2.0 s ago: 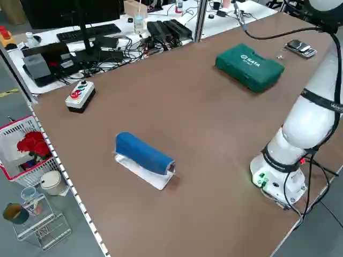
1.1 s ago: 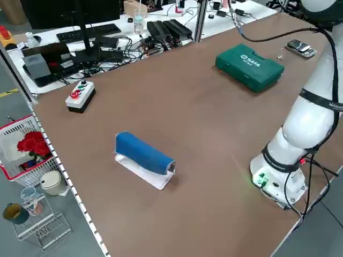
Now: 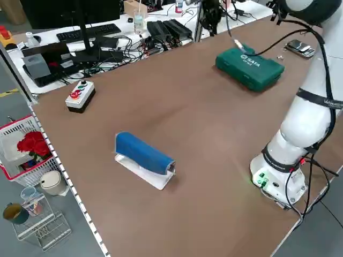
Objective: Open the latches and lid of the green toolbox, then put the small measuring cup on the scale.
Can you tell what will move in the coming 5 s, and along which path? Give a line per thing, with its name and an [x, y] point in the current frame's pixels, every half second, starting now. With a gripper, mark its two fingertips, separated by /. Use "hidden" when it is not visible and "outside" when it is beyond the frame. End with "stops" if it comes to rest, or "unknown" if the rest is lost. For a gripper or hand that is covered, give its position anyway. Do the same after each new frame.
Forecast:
left gripper: [211, 36]/[215, 34] [220, 50]/[223, 49] [225, 59]/[227, 58] [225, 65]/[228, 63] [226, 67]/[229, 65] [226, 68]/[229, 66] [225, 67]/[228, 65] stops
right gripper: [271, 20]/[273, 21] [267, 39]/[269, 39] [264, 49]/[267, 50] [262, 55]/[265, 56] [260, 57]/[263, 58] [259, 56]/[262, 57] [257, 51]/[260, 52] [255, 46]/[258, 48] [254, 43]/[258, 45] [254, 41]/[257, 43] [255, 39]/[258, 41]

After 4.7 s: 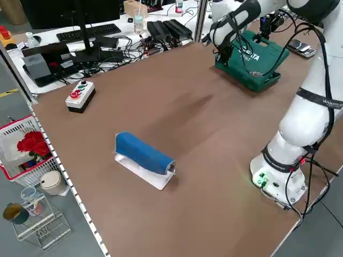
green toolbox: [251, 62] [251, 61] [250, 61] [249, 61] [248, 62] [247, 64] [246, 65] [246, 66] [245, 67] stops
left gripper: [224, 65]/[227, 64] [223, 65]/[226, 63] [223, 64]/[225, 62] [223, 65]/[226, 63] [223, 67]/[226, 65] [222, 67]/[225, 66] [221, 67]/[224, 66] [220, 68]/[223, 66] [219, 69]/[222, 68] [218, 70]/[220, 69] [217, 72]/[220, 70]
right gripper: [254, 41]/[257, 42] [255, 38]/[258, 40] [257, 36]/[260, 38] [258, 36]/[261, 37] [260, 36]/[262, 37] [259, 36]/[262, 37] [259, 35]/[262, 36] [257, 33]/[259, 34] [253, 32]/[256, 33] [250, 32]/[252, 33] [249, 32]/[252, 33]

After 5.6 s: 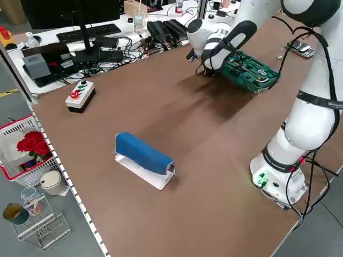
green toolbox: [244, 70] [241, 72] [239, 74] [237, 76] [236, 77] stops
left gripper: [216, 74]/[219, 72] [212, 79]/[215, 77] [209, 82]/[212, 81] [206, 86]/[209, 84] [204, 88]/[207, 87] [203, 90]/[206, 88] [201, 80]/[204, 79] [198, 64]/[201, 62] [195, 47]/[198, 45] [194, 32]/[197, 31] [194, 19]/[197, 18]
right gripper: [249, 32]/[251, 33] [249, 32]/[251, 33] [258, 35]/[261, 36] [270, 38]/[272, 39] [277, 43]/[279, 44] [277, 48]/[279, 49] [277, 51]/[280, 52] stops

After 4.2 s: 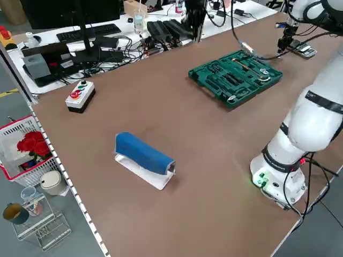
small clear measuring cup: [280, 55] [281, 54] [281, 54] [282, 51] [284, 47] [290, 42] [296, 37] [298, 37] [298, 39] stops
left gripper: [194, 40]/[197, 39] [194, 27]/[197, 26] [194, 14]/[196, 13] [193, 9]/[196, 8] [193, 10]/[196, 8] [193, 10]/[196, 8] [193, 10]/[196, 8] [192, 9]/[195, 8] [191, 7]/[194, 6] stops
right gripper: [278, 52]/[281, 53] [278, 52]/[282, 53] [279, 52]/[282, 52] [280, 49]/[283, 50] [283, 45]/[285, 46] [289, 40]/[292, 41] [295, 35]/[298, 36] [298, 35]/[301, 35] stops

